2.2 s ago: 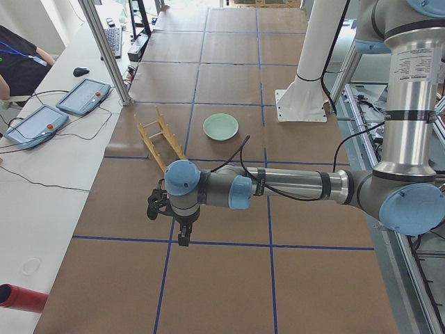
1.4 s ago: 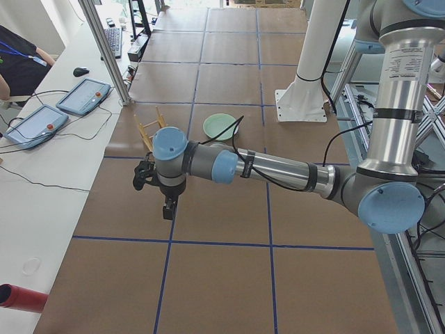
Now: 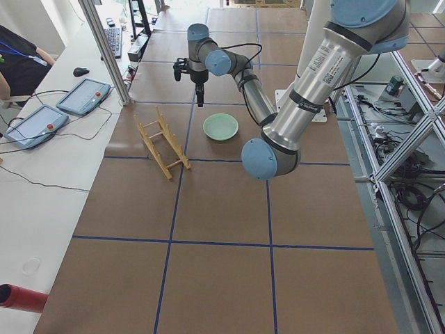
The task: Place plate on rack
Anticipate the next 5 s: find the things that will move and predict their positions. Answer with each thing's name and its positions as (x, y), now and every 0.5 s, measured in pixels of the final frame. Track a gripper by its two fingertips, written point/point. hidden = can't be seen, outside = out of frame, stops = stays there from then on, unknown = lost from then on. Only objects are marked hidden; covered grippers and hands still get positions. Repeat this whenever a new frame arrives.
light green plate: (220, 127) (220, 127) (220, 127) (220, 127) (220, 127) (220, 127) (220, 127) (220, 127) (219, 118) (216, 106) (204, 93)
robot's left gripper: (200, 107)/(200, 94) (211, 103)/(210, 91) (219, 109)/(217, 98) (219, 116)/(218, 106) (220, 120)/(218, 110) (222, 122)/(220, 113) (223, 121)/(222, 114) (223, 119)/(223, 115) (224, 113)/(224, 112) (220, 97)/(220, 96) (203, 78)/(203, 77)

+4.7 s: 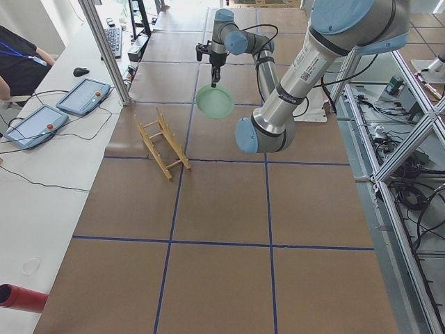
light green plate: (215, 101) (196, 87) (178, 74) (168, 75) (159, 77) (152, 83) (146, 89) (142, 93) (140, 95) (139, 98) (139, 100)
robot's left gripper: (212, 87)/(212, 87) (194, 71)/(194, 71) (181, 58)/(181, 57) (171, 58)/(171, 57) (160, 56)/(160, 55) (156, 66)/(156, 65) (152, 74)/(152, 73) (140, 71)/(140, 70) (135, 76)/(134, 75) (138, 81)/(138, 80) (139, 83)/(138, 82)

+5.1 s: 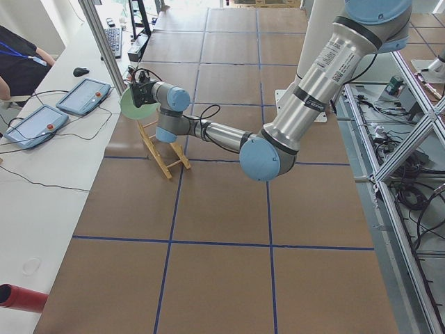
light green plate: (139, 101) (141, 105) (143, 109) (144, 112) (146, 115) stops
robot's left gripper: (139, 84)/(138, 83) (140, 88)/(139, 87) (142, 91)/(142, 90) (143, 96)/(143, 95) (144, 99)/(143, 99) (146, 106)/(143, 93) (147, 110)/(143, 90) (144, 110)/(143, 89) (144, 113)/(146, 92) (146, 127)/(151, 107) (153, 155)/(160, 136)

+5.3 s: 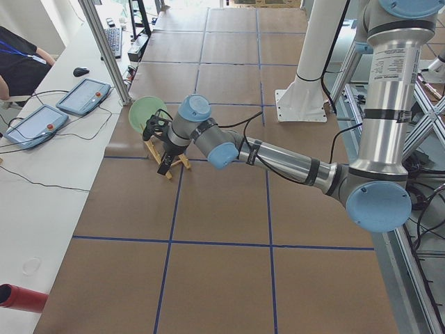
robot's left gripper: (160, 172)/(168, 153) (164, 207)/(175, 187) (182, 237)/(190, 213) (193, 244)/(198, 219) (194, 254)/(198, 228) stops

